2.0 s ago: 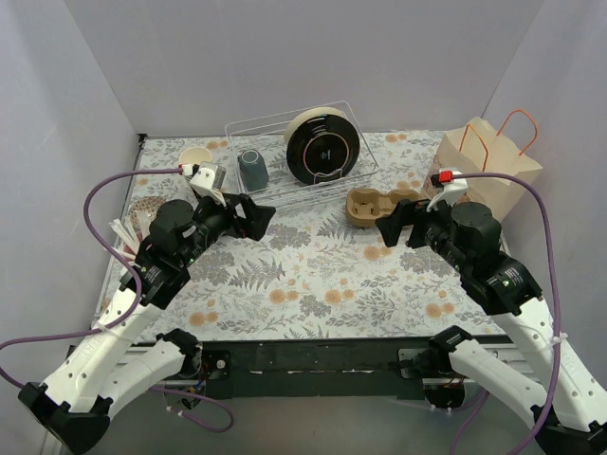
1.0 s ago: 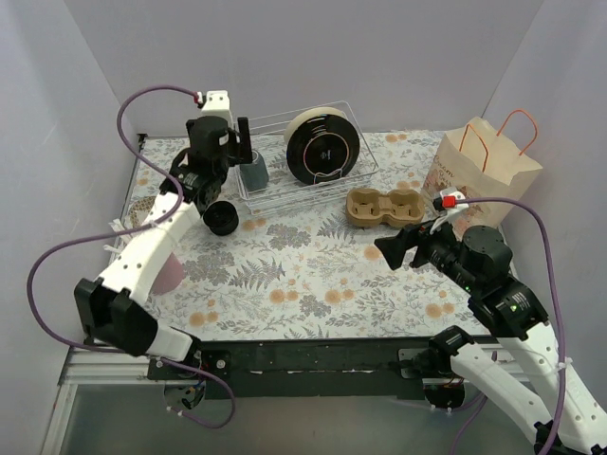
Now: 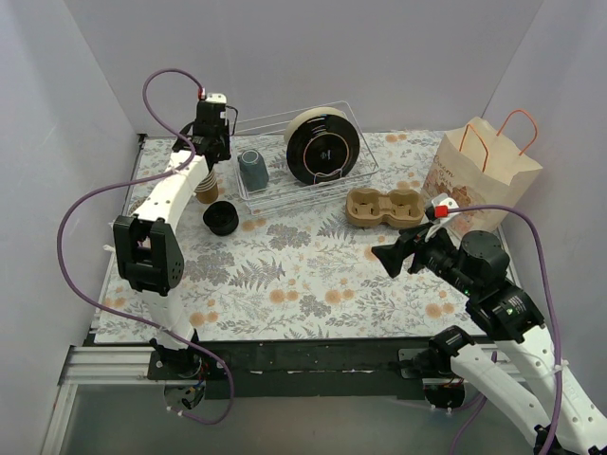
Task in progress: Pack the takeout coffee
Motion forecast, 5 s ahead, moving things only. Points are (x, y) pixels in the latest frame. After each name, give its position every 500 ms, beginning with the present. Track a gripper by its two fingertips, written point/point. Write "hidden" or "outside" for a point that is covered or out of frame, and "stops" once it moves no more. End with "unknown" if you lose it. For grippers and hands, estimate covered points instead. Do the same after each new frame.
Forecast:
brown paper cup: hidden hidden hidden hidden hidden hidden (188, 142) (206, 134) (258, 158) hidden (303, 260)
robot's left gripper: (208, 152)/(218, 152) (200, 149)/(209, 149) (203, 154)/(210, 154) (204, 154)/(209, 154) (205, 154)/(207, 154) (201, 152)/(203, 153) (204, 140)/(206, 140) (214, 118)/(217, 118) (275, 169)/(278, 170) (311, 251)/(313, 252) (318, 259)/(320, 260)
robot's right gripper: (372, 246)/(398, 230) (372, 246)/(397, 230) (372, 246)/(397, 230) (372, 246)/(398, 230) (372, 246)/(398, 230) (372, 246)/(398, 230) (372, 246)/(398, 230) (373, 243)/(399, 227) (377, 246)/(402, 233) (382, 249)/(408, 238) (384, 249)/(410, 238)

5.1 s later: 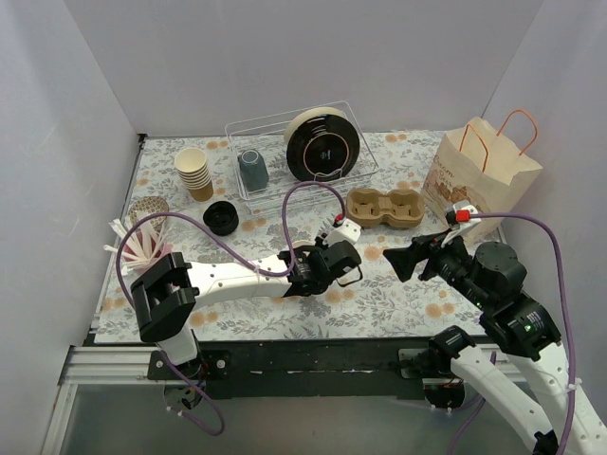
black cup lid: (220, 216) (220, 216) (220, 216) (220, 216) (220, 216) (218, 214) (236, 203) (289, 227) (292, 242) (303, 254) (306, 261)
robot's left gripper: (317, 257)/(324, 261) (298, 222)/(318, 229) (221, 205)/(235, 205) (220, 213)/(233, 214) (223, 217)/(234, 218) (226, 212)/(230, 213) (248, 190)/(252, 190) (290, 227)/(290, 228) (291, 247)/(289, 249) (303, 256)/(302, 257) (310, 243)/(307, 247)
robot's right gripper: (384, 249)/(411, 238) (385, 250)/(412, 239) (388, 252)/(414, 240) (390, 253)/(417, 240) (390, 253)/(417, 240) (389, 253)/(416, 240) (377, 242)/(400, 224) (340, 246)/(351, 215) (321, 249)/(324, 213) (306, 262)/(305, 229) (313, 258)/(313, 258)

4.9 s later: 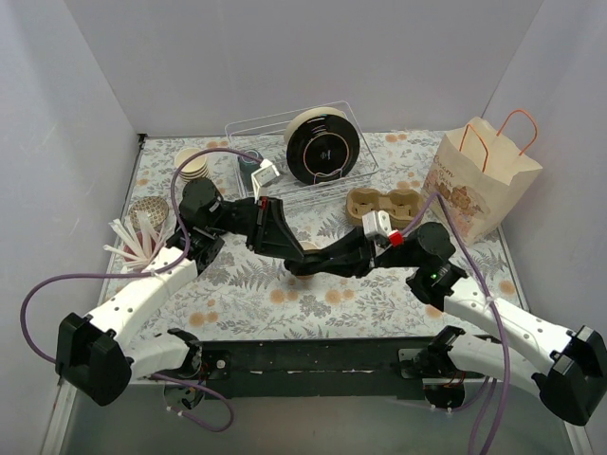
black cup lid: (303, 263) (314, 257) (311, 249) (303, 249) stops
robot's left gripper: (306, 255)/(304, 256) (298, 183)/(313, 191) (265, 224)/(288, 229) (266, 243)/(287, 246) (269, 246)/(288, 247) (270, 250)/(288, 250) (271, 250)/(288, 250) (271, 253)/(289, 252) (272, 253)/(289, 252) (263, 244)/(283, 243) (266, 249)/(285, 248)
robot's right gripper: (310, 261)/(309, 256) (317, 257)/(318, 256) (311, 248)/(312, 248) (300, 245)/(302, 245) (296, 244)/(298, 244) (295, 246)/(299, 246) (296, 245)/(300, 246) (300, 244)/(303, 245) (302, 245)/(304, 246) (300, 240)/(302, 241) (297, 242)/(299, 244)

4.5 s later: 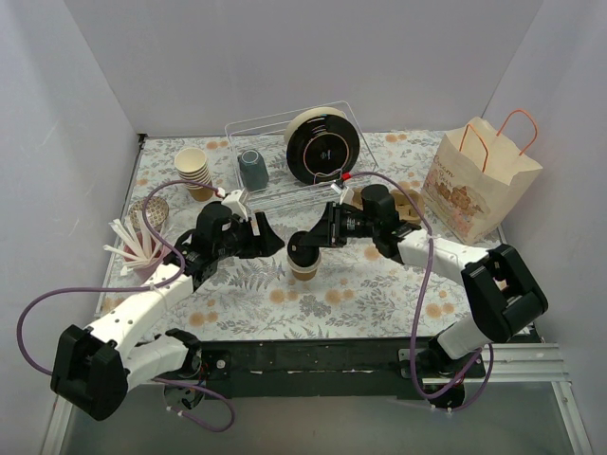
robot's left gripper: (263, 244)/(283, 243) (266, 249)/(285, 247) (267, 253)/(286, 251) (267, 254)/(286, 252) (269, 254)/(287, 252) (270, 255)/(289, 253) (273, 254)/(291, 252) (276, 255)/(294, 253) (277, 256)/(295, 255) stops
robot's right gripper: (300, 241)/(303, 242) (297, 242)/(299, 243) (296, 244)/(298, 245) (297, 246)/(298, 248) (298, 250)/(300, 251) (302, 248)/(304, 249) (304, 246)/(305, 248) (306, 243)/(307, 245) (307, 244)/(308, 246) (309, 241)/(311, 244) (316, 242)/(319, 245)

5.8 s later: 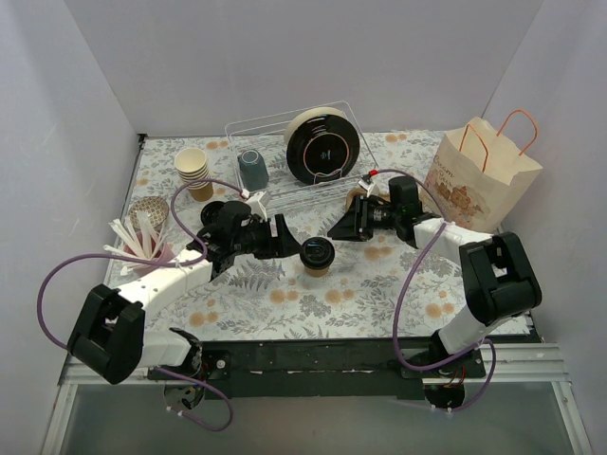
robot's left gripper: (284, 250)/(302, 248) (288, 247)/(307, 246) (291, 250)/(309, 249) (294, 250)/(309, 250) (295, 253)/(309, 253) stops
robot's right gripper: (328, 232)/(332, 236) (331, 233)/(340, 236) (327, 239)/(335, 241) (328, 251)/(333, 252) (329, 254)/(332, 254) (329, 254)/(331, 254) (329, 255)/(332, 255) (329, 252)/(331, 251) (327, 250)/(332, 250) (326, 247)/(334, 248) (323, 250)/(328, 250)

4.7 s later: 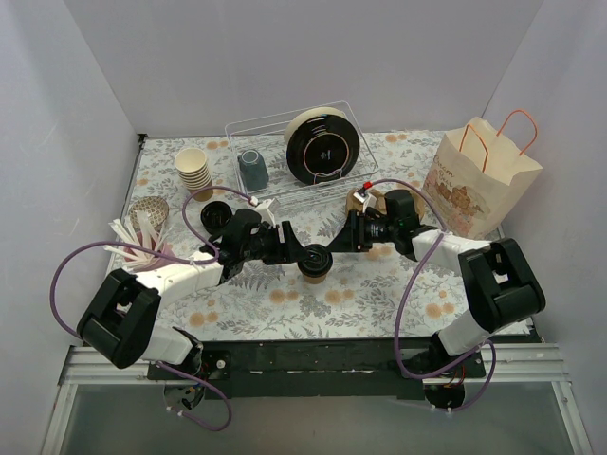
brown paper cup: (315, 264) (316, 264) (317, 265) (319, 267) (319, 267) (319, 267) (321, 267) (337, 270) (393, 272) (413, 271) (414, 270)
black cup lid: (315, 260) (316, 260) (317, 261) (319, 263) (319, 263) (319, 263) (321, 263) (338, 266) (396, 267) (416, 265) (417, 264)
robot's left gripper: (293, 256)/(308, 255) (295, 256)/(310, 255) (295, 256)/(310, 255) (294, 246)/(318, 244) (275, 220)/(302, 222) (249, 235)/(278, 244) (243, 231)/(273, 240) (242, 231)/(273, 240) (244, 232)/(274, 241) (249, 234)/(278, 245) (251, 234)/(280, 245)
robot's right gripper: (326, 249)/(333, 249) (324, 251)/(327, 250) (325, 251)/(327, 250) (320, 238)/(330, 238) (326, 241)/(348, 232) (307, 257)/(331, 243) (307, 263)/(331, 248) (327, 264)/(353, 253) (398, 260)/(428, 265) (405, 255)/(438, 264) (412, 225)/(446, 232)

